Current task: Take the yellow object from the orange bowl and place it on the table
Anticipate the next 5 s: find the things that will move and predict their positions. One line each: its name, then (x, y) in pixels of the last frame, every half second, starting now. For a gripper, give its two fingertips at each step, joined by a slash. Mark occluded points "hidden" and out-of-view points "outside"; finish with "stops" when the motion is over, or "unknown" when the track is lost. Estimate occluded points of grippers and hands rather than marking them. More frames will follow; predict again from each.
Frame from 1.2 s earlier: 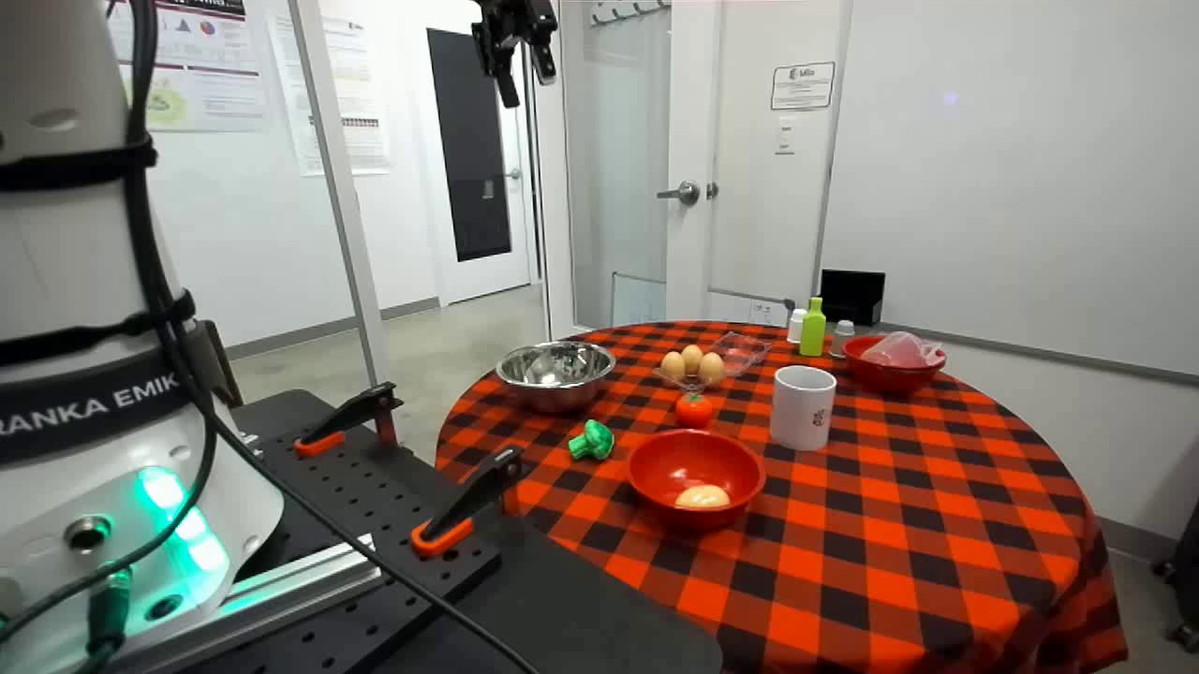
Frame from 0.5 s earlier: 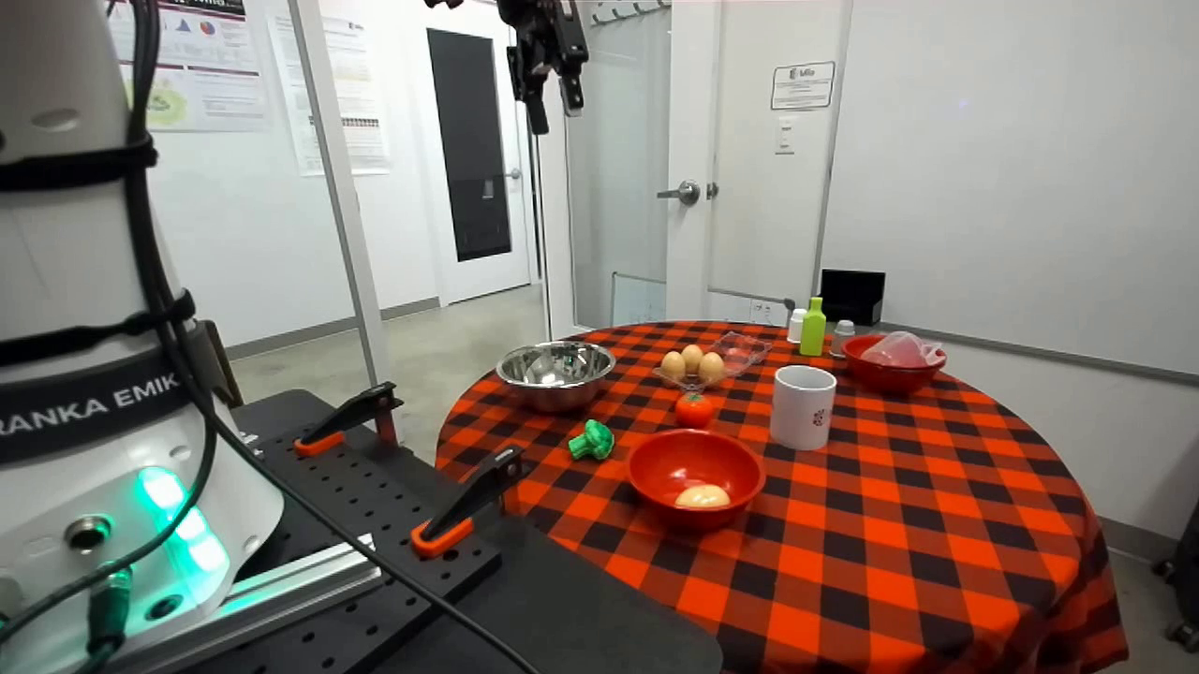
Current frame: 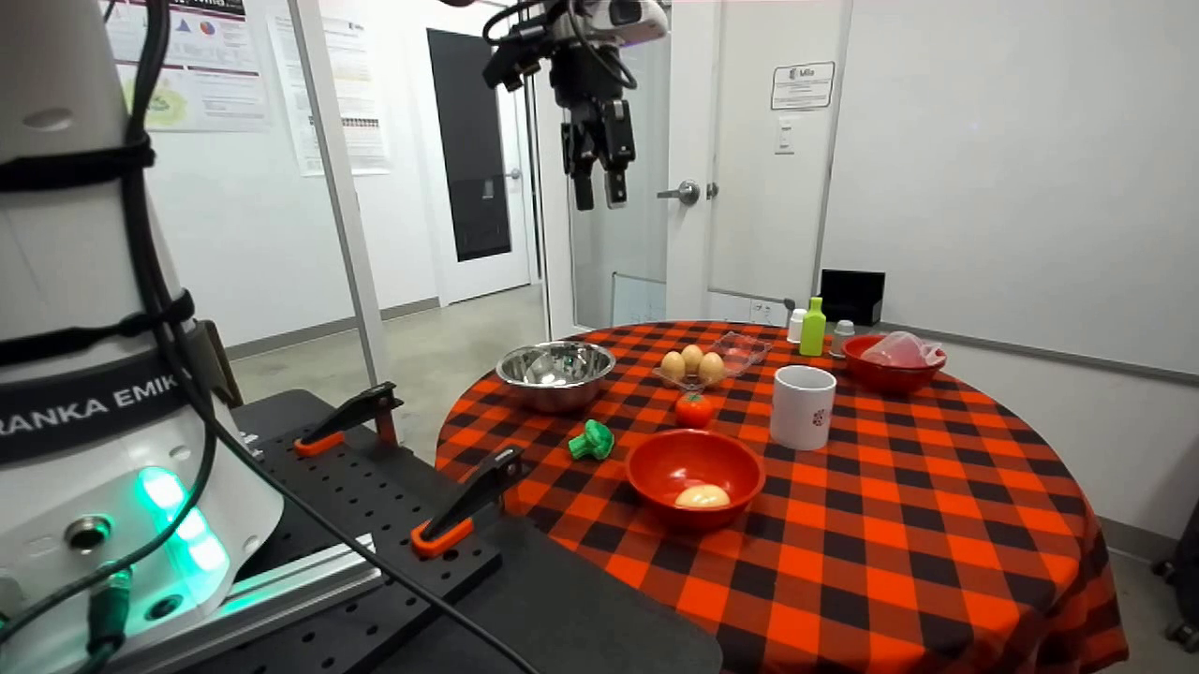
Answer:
gripper: (620, 210)/(590, 212) (648, 297)/(624, 285) (650, 365)/(636, 340) (660, 409)/(639, 378) (677, 443)/(650, 410) (712, 473)/(676, 443) (717, 496)/(681, 465) (720, 504)/(684, 472) (714, 508)/(679, 476) (705, 517)/(674, 484) (700, 516)/(682, 497)

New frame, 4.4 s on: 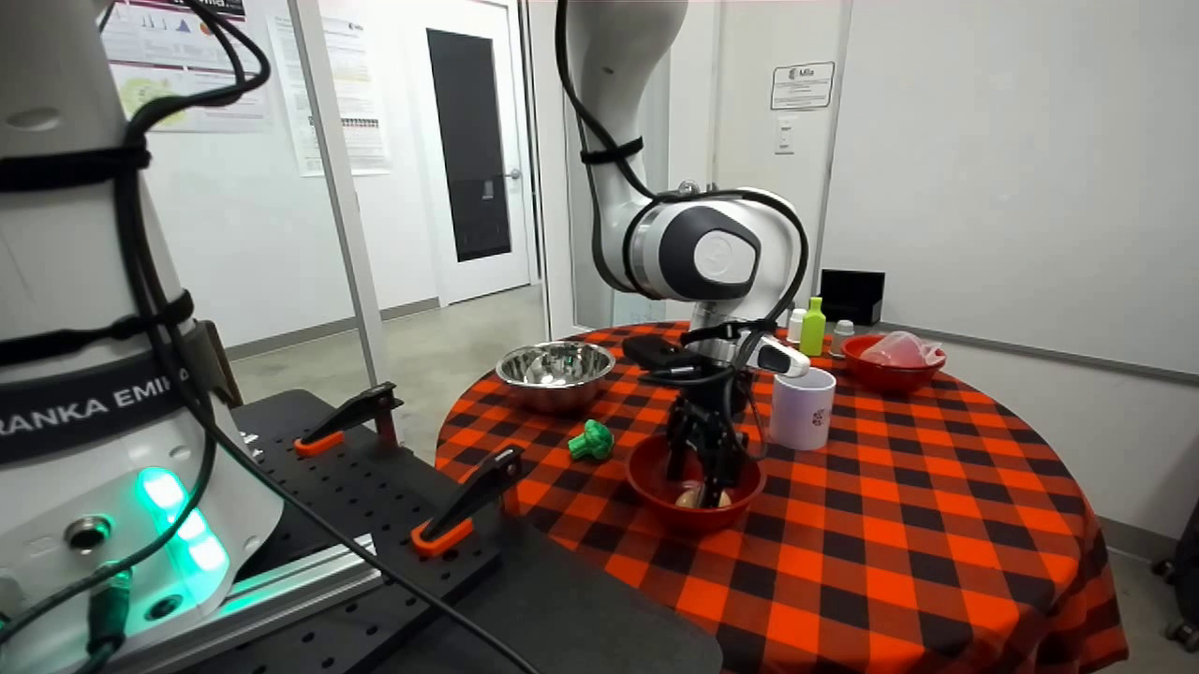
pale yellow potato: (702, 498) (699, 495) (698, 481) (697, 449) (676, 367) (655, 363) (643, 378) (651, 402) (652, 418) stops
gripper: (706, 515)/(674, 482) (701, 518)/(680, 495) (701, 514)/(685, 496) (705, 468)/(689, 453) (684, 379)/(669, 370) (662, 366)/(647, 358) (649, 393)/(634, 384) (657, 418)/(644, 407) (657, 433)/(645, 422) (661, 438)/(642, 420) (669, 431)/(646, 408)

